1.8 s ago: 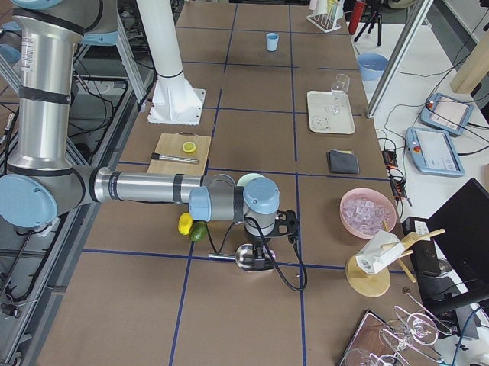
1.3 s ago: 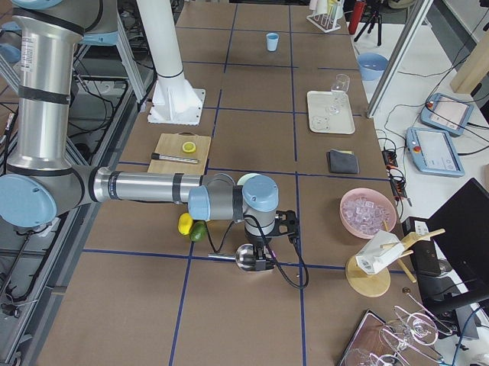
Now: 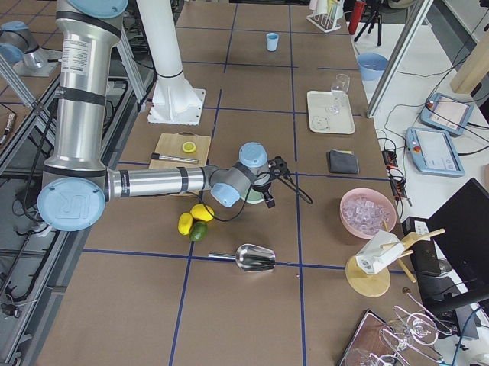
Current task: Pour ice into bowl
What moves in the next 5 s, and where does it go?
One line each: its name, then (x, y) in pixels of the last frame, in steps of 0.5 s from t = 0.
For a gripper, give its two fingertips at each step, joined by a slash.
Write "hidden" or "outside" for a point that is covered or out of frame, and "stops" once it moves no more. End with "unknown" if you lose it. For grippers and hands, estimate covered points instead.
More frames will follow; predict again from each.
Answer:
pale green bowl: (252, 188) (255, 186) (258, 183) (260, 155) (263, 120) (266, 84) stops
robot's right gripper: (260, 186)/(270, 205) (256, 194)/(263, 208) (263, 194)/(264, 195) (276, 151)/(277, 151) (272, 110)/(273, 110) (268, 91)/(269, 92) (269, 88)/(269, 90) (290, 83)/(293, 96) (302, 108)/(312, 122) (310, 163)/(325, 180) (295, 195)/(309, 216)

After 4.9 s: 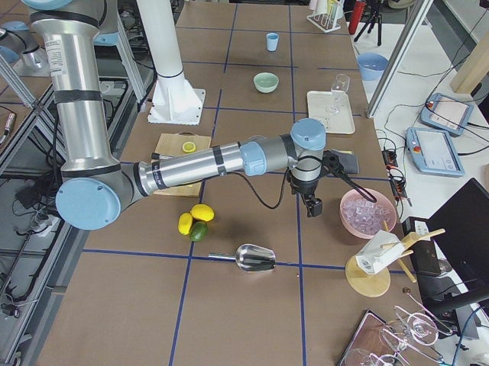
robot's left gripper: outside (289, 5)/(285, 11) (274, 23)/(274, 30) (267, 29)/(267, 36) (265, 31)/(265, 38) (265, 36)/(265, 44) (265, 38)/(266, 46) (270, 38)/(271, 45) (273, 38)/(275, 46) (274, 41)/(276, 48) (276, 40)/(277, 46)
robot's right gripper: (296, 194)/(311, 214) (292, 198)/(305, 220) stops

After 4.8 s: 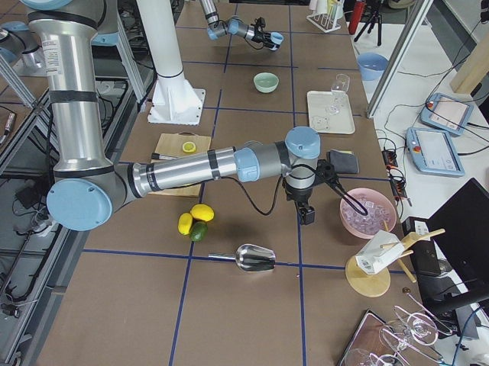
light blue cup: (275, 41) (276, 42) (276, 44) (276, 47) (274, 53) (273, 57) (273, 59) stops
robot's left gripper: (275, 42)/(277, 47) (277, 40)/(276, 47) (280, 43)/(276, 51) (280, 47)/(275, 57) (278, 53)/(273, 64) (280, 55)/(275, 65) (280, 59)/(275, 67) (280, 61)/(275, 67) (280, 61)/(276, 67) (279, 60)/(275, 66) (277, 61)/(271, 70)
robot's right gripper: (290, 201)/(303, 222) (290, 201)/(303, 223) (281, 211)/(289, 234) (276, 217)/(282, 242) (275, 219)/(280, 244) stops

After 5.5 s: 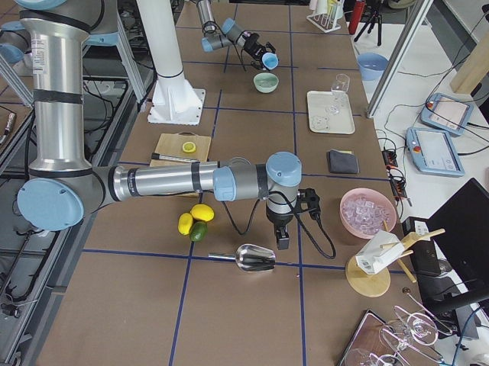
light blue cup: (269, 59) (272, 54) (275, 48) (276, 34) (277, 26) (275, 33) (272, 39) (271, 41) stops
robot's left gripper: (276, 62)/(269, 72) (275, 60)/(271, 66) (278, 46)/(277, 50) (277, 30)/(279, 33) (278, 24)/(279, 28) (276, 30)/(277, 34) (273, 39)/(274, 44) (272, 41)/(273, 46) (271, 39)/(271, 45) (272, 34)/(270, 41) (276, 25)/(273, 33)

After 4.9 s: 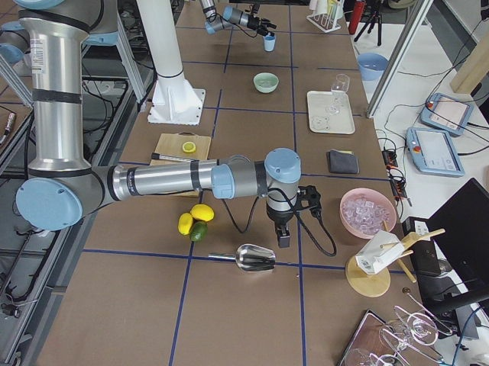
robot's left gripper: (275, 27)/(273, 34) (282, 15)/(279, 24) outside/(286, 6) outside outside outside stops
robot's right gripper: (277, 219)/(282, 244) (278, 217)/(283, 242) (282, 203)/(290, 228) (288, 179)/(300, 201) (289, 135)/(300, 153) (276, 92)/(284, 110) (268, 73)/(273, 88) (268, 69)/(270, 81) (268, 82)/(269, 91) (267, 89)/(267, 90) (271, 85)/(271, 86)

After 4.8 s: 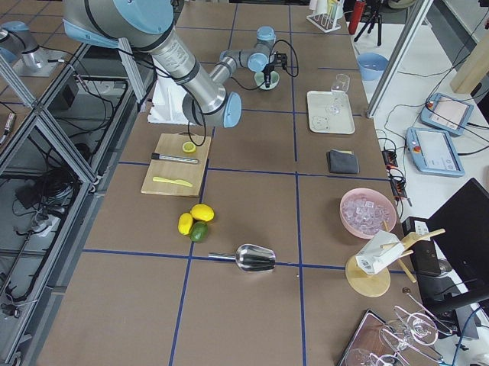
pale green bowl: (267, 79) (276, 89) (285, 99) (284, 118) (273, 150) (261, 181) (261, 185) stops
robot's right gripper: (268, 87)/(268, 88) (278, 87)/(278, 87) (290, 102)/(290, 103) (290, 128)/(290, 128) (272, 174)/(273, 175) (263, 195)/(264, 196) (266, 195)/(267, 199) (277, 194)/(283, 214) (277, 216)/(285, 240) (254, 234)/(260, 259) (250, 232)/(256, 259)

